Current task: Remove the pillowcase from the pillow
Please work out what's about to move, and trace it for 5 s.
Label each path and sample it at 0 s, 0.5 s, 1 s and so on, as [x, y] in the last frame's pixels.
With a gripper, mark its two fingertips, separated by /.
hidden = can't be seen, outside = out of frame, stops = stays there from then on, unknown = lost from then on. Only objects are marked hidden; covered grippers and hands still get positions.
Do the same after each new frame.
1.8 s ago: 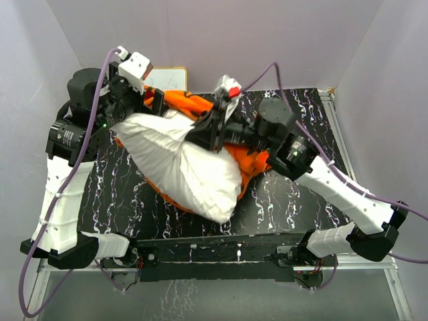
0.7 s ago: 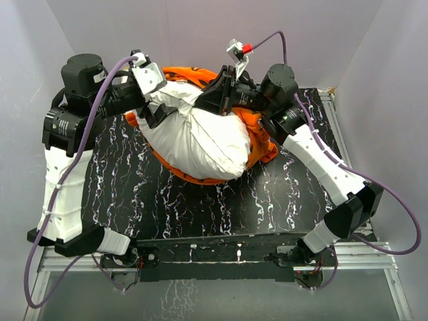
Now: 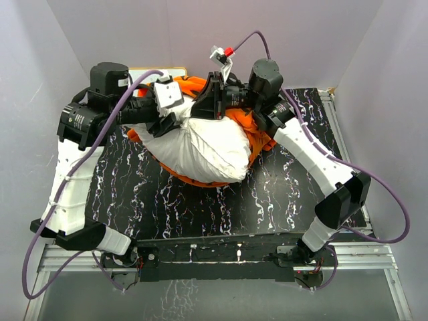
white pillow: [197, 132] [202, 140] [204, 143] [203, 140] [212, 125] [214, 117] [211, 110] [204, 105] [205, 102] [200, 101] [187, 105]
orange patterned pillowcase: [202, 130] [205, 134] [206, 135] [205, 134] [211, 123] [215, 130] [215, 134] [213, 135] [213, 134] [211, 132] [205, 129]
robot's left gripper: [181, 108]/[185, 124] [186, 120]/[187, 122] [184, 124]/[185, 126] [181, 121]/[182, 122] [194, 92]/[195, 93] [193, 59]/[195, 60] [185, 56]/[187, 57] [165, 50]/[167, 51] [169, 49]/[172, 50] [158, 44]/[186, 61] [130, 55]/[161, 94]
robot's right gripper: [182, 113]/[181, 112] [206, 105]/[217, 93] [223, 109]/[239, 99] [220, 106]/[221, 106] [240, 88]/[241, 88] [252, 76]/[268, 75] [264, 96]/[279, 93] [281, 89]/[299, 77] [254, 103]/[268, 71] [226, 82]/[227, 79] [195, 82]/[197, 79]

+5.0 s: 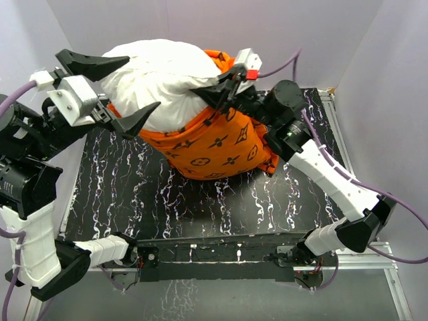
white pillow: [186, 106] [182, 114] [180, 119] [181, 118] [181, 118] [181, 119] [181, 119] [186, 115] [191, 111] [187, 112] [187, 110]
orange patterned pillowcase: [204, 128] [203, 131] [204, 132] [205, 132] [205, 132] [205, 133] [207, 134] [210, 137] [213, 140] [206, 135] [203, 134]
robot's left gripper: [133, 57]/[162, 97] [167, 81]/[181, 116] [171, 107]/[172, 110] [171, 98]/[172, 100] [170, 99]/[172, 102] [170, 100]/[171, 102] [170, 100]/[171, 102] [169, 92]/[171, 94] [170, 71]/[172, 73] [162, 71]/[164, 73] [183, 73]/[184, 75]
robot's right gripper: [190, 85]/[191, 83] [174, 107]/[175, 104] [174, 116]/[177, 103] [234, 78]/[250, 65] [205, 87]/[219, 78] [202, 83]/[221, 81] [213, 90]/[215, 90] [242, 107]/[244, 107] [249, 122]/[250, 122] [253, 99]/[273, 93] [214, 92]/[228, 58]

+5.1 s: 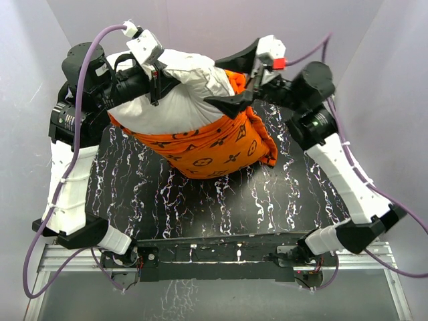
white pillow: [187, 110] [197, 103] [207, 96] [217, 95] [219, 96] [219, 96] [219, 95] [223, 93] [237, 89] [250, 84] [212, 89]
orange patterned pillowcase: [203, 134] [209, 134] [214, 134] [217, 136] [217, 136] [217, 136] [217, 136] [220, 135] [226, 134] [231, 130] [219, 133]
robot's left gripper: [184, 75]/[185, 76] [181, 74]/[183, 78] [150, 94]/[174, 117] [145, 108]/[168, 129] [140, 94]/[159, 107] [158, 95]/[166, 103] [167, 101]/[169, 103] [166, 122]/[167, 123] [167, 142]/[167, 143] [149, 131]/[164, 148] [140, 74]/[159, 103]
robot's right gripper: [203, 97]/[213, 63] [170, 98]/[180, 74] [217, 77]/[218, 75] [257, 87]/[259, 86] [261, 88]/[262, 86] [260, 87]/[261, 86] [259, 86]/[260, 85] [266, 77]/[268, 77] [293, 78]/[295, 79] [307, 73]/[309, 74] [226, 81]/[228, 80]

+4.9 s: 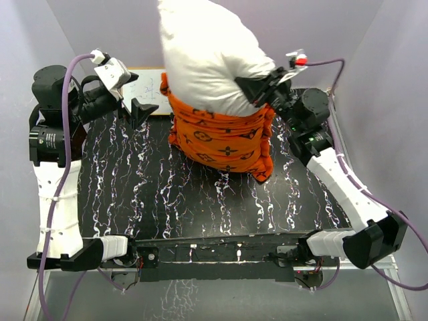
white pillow: [217, 86] [180, 108] [169, 116] [170, 107] [172, 101] [172, 100] [170, 99] [165, 90] [166, 95] [135, 107] [123, 116]
orange patterned pillowcase: [221, 133] [211, 132] [204, 130] [203, 123] [202, 116] [201, 113] [200, 112] [199, 106] [202, 108] [178, 118] [163, 127]
robot's left gripper: [139, 77]/[159, 105] [141, 62]/[160, 95] [144, 91]/[156, 125] [143, 95]/[144, 97] [131, 71]/[132, 72] [128, 76]/[130, 78] [127, 76]/[128, 77] [113, 41]/[115, 43] [110, 43]/[111, 45] [42, 71]/[44, 73] [24, 77]/[26, 78]
robot's right gripper: [236, 78]/[238, 77] [173, 110]/[175, 108] [155, 127]/[156, 124] [196, 122]/[207, 105] [260, 135]/[277, 132] [262, 142]/[279, 137] [261, 134]/[263, 134] [286, 115]/[288, 116] [300, 119]/[301, 120] [289, 125]/[290, 126] [299, 124]/[311, 135]

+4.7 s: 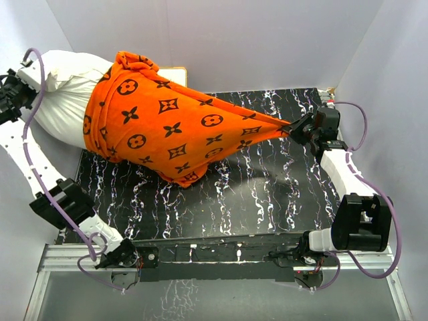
white pillow: [120, 112] [124, 118] [127, 124] [127, 126] [127, 127] [130, 128] [144, 129] [153, 130] [154, 132] stops
orange patterned pillowcase: [166, 122] [161, 129] [157, 136] [162, 136] [165, 135] [171, 134] [190, 131] [202, 133] [199, 137] [197, 141] [196, 143]
robot's left gripper: [30, 82]/[32, 83] [40, 69]/[43, 70] [63, 72]/[65, 73] [71, 76]/[73, 78] [72, 81]/[74, 82] [76, 84]/[78, 85] [85, 83]/[87, 84] [98, 86]/[99, 87] [93, 97]/[95, 98] [82, 107]/[83, 108] [95, 77]/[97, 78]
robot's right gripper: [286, 128]/[287, 129] [296, 120]/[312, 131] [204, 185]/[220, 177] [168, 211]/[180, 194] [180, 197]/[190, 186] [199, 181]/[201, 180] [254, 148]/[255, 148] [296, 146]/[297, 147] [317, 141]/[318, 142] [305, 135]/[314, 143] [256, 130]/[272, 131]

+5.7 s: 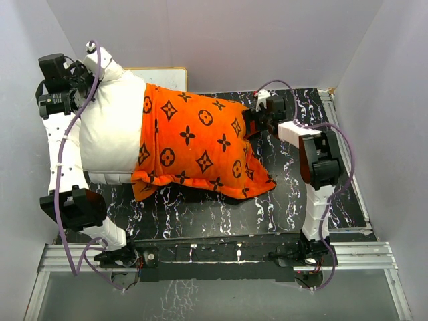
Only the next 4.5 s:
white pillow: [157, 134] [157, 134] [161, 134] [165, 134] [195, 130] [208, 128] [207, 128] [204, 130] [201, 132] [198, 134]
orange patterned pillowcase: [197, 142] [197, 142] [203, 143] [207, 144] [232, 141] [240, 139] [238, 139] [235, 140] [231, 142] [228, 144]
robot's left gripper: [98, 80]/[99, 82] [99, 80]/[101, 82] [99, 79]/[101, 81] [91, 87]/[93, 88] outside [111, 88]/[131, 112] [134, 90]/[155, 97] [145, 107]/[163, 106] [156, 114]/[157, 114] [129, 107]/[130, 107]
robot's right gripper: [243, 127]/[261, 121] [242, 127]/[245, 126] [283, 123]/[284, 124] [306, 129]/[307, 130] [327, 142]/[327, 143] [307, 130]/[315, 139] [309, 121]/[322, 132] [275, 133]/[288, 140] [262, 138]/[276, 143] [256, 158]/[274, 159]

